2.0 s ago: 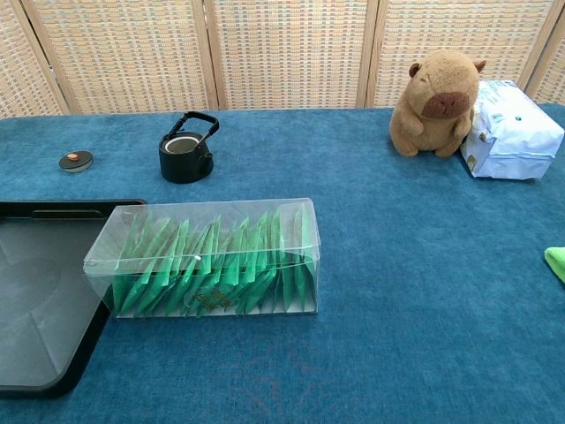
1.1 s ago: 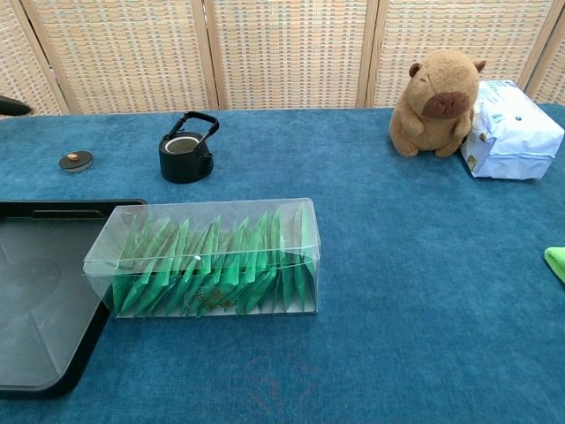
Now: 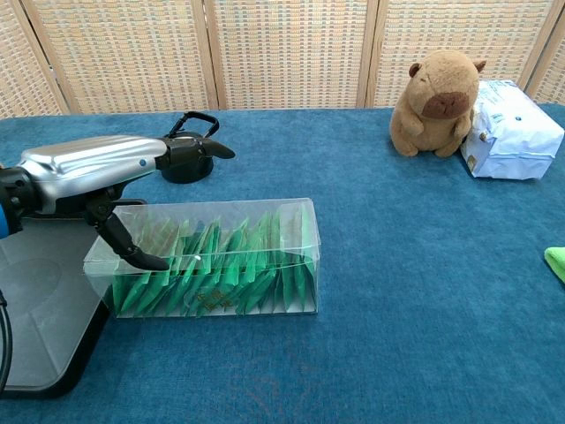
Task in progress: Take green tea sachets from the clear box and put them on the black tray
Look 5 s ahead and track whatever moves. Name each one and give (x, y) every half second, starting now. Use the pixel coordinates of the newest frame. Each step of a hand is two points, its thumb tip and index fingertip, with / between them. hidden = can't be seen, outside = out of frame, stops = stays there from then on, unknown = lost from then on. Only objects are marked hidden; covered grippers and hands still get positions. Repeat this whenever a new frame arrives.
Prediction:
clear hinged box lid: (207, 230) (210, 218) (210, 196) (212, 163) (215, 157) (215, 161) (217, 159) (220, 158) (223, 162) (225, 171) (225, 173)
five-fingered robot hand: (167, 266)/(233, 155) (179, 247)/(237, 158) (178, 205)/(226, 138) (172, 144)/(212, 95) (151, 155)/(179, 126) (144, 162)/(164, 150) (143, 156)/(172, 146) (137, 143)/(171, 129) (139, 132)/(169, 114) (161, 147)/(191, 132) (196, 187)/(220, 176)

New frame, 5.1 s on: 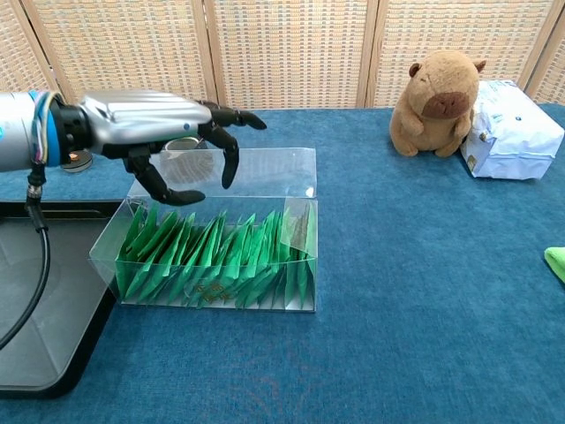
small bunch of green tea sachets: (203, 258) (203, 258) (203, 258) (202, 259) (199, 260) (199, 253) (214, 220) (226, 176) (190, 139) (90, 136) (14, 206)
five-fingered robot hand: (204, 196)/(226, 186) (203, 222)/(224, 213) (207, 226)/(229, 218) (205, 235)/(224, 227) (204, 239)/(214, 233) (206, 229)/(210, 224) (210, 192)/(212, 186) (199, 144)/(199, 136) (156, 104)/(157, 95) (107, 82)/(107, 72) outside

